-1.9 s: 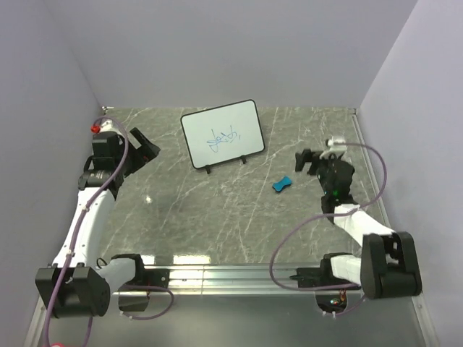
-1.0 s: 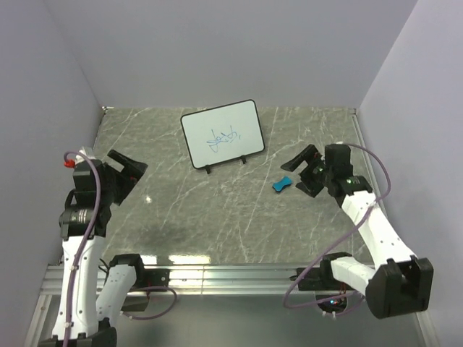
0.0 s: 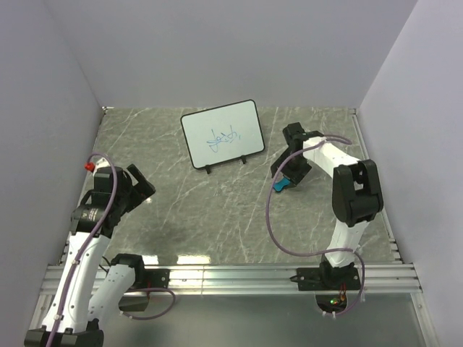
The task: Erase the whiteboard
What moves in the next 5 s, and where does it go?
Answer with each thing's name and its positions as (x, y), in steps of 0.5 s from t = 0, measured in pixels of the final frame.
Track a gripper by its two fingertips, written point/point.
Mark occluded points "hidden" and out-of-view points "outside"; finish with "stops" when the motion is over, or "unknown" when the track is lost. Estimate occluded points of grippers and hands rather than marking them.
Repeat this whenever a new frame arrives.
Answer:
blue bone-shaped eraser: (282, 184) (282, 184) (281, 184) (284, 191) (281, 187) (275, 171) (246, 140) (217, 133) (218, 138) (220, 138) (239, 120)
robot's left gripper: (130, 202)/(152, 186) (133, 202)/(156, 187) (136, 200)/(158, 186) (148, 145)/(165, 134) (177, 129)/(184, 122) (194, 132)/(196, 129) (204, 138)/(204, 137) (206, 144)/(207, 143) (206, 146)/(207, 146) (206, 150)/(207, 150) (209, 154)/(210, 154)
robot's right gripper: (275, 177)/(287, 187) (277, 181)/(284, 187) (280, 183)/(284, 186) (282, 192)/(287, 196) (278, 183)/(283, 186) (273, 167)/(278, 170) (242, 137)/(246, 140) (211, 132)/(215, 135) (218, 139)/(223, 141) (219, 138)/(223, 140) (239, 118)/(243, 122)

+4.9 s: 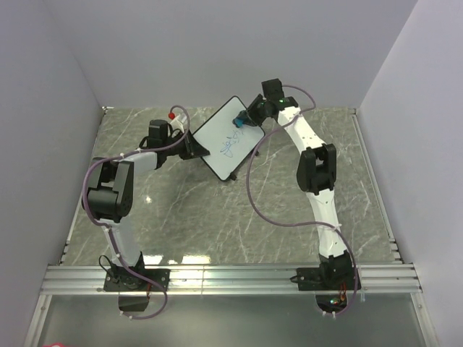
blue bone-shaped eraser: (240, 119) (228, 125) (225, 129) (233, 128) (228, 133) (229, 130) (242, 125) (242, 130) (237, 129) (247, 133) (236, 136)
robot's right gripper: (238, 119)/(242, 123) (225, 125)/(229, 128) (217, 138)/(221, 141) (238, 124)/(240, 128) (224, 134)/(228, 137) (220, 134)/(223, 137) (252, 126)/(255, 130) (236, 131)/(239, 134) (238, 125)/(241, 129) (245, 135)/(247, 138) (216, 138)/(219, 142)

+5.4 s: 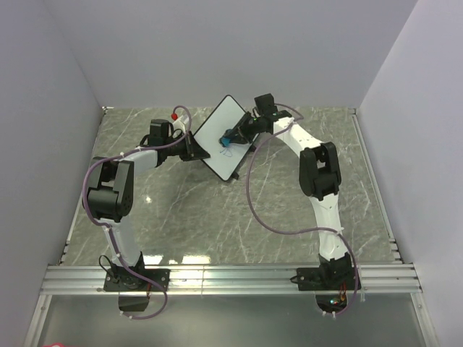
blue bone-shaped eraser: (226, 138) (223, 143) (219, 149) (232, 159) (233, 149) (248, 150) (263, 154) (278, 168) (290, 179) stops
robot's left gripper: (209, 156)/(210, 156) (209, 156)/(210, 156) (209, 156)/(210, 156) (209, 156)/(210, 156) (209, 156)/(211, 156) (206, 162)/(211, 160) (201, 165)/(212, 162) (178, 154)/(193, 149) (163, 153)/(180, 148) (158, 152)/(175, 147) (157, 152)/(174, 146)
robot's right gripper: (226, 138)/(229, 141) (232, 154)/(236, 157) (213, 144)/(217, 147) (230, 159)/(233, 162) (232, 149)/(235, 152) (252, 143)/(256, 147) (262, 151)/(266, 154) (279, 171)/(290, 176) (276, 159)/(295, 166) (285, 149)/(305, 155) (294, 145)/(315, 152)

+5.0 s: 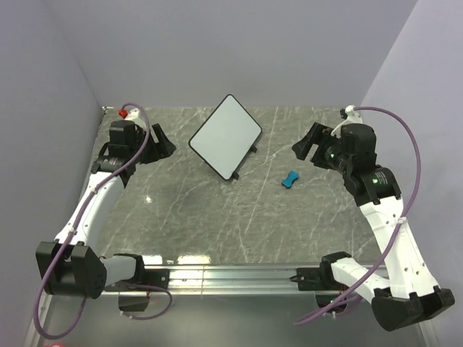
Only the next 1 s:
robot's left gripper: (157, 152)/(174, 146) (145, 152)/(166, 148) (140, 153)/(163, 148)

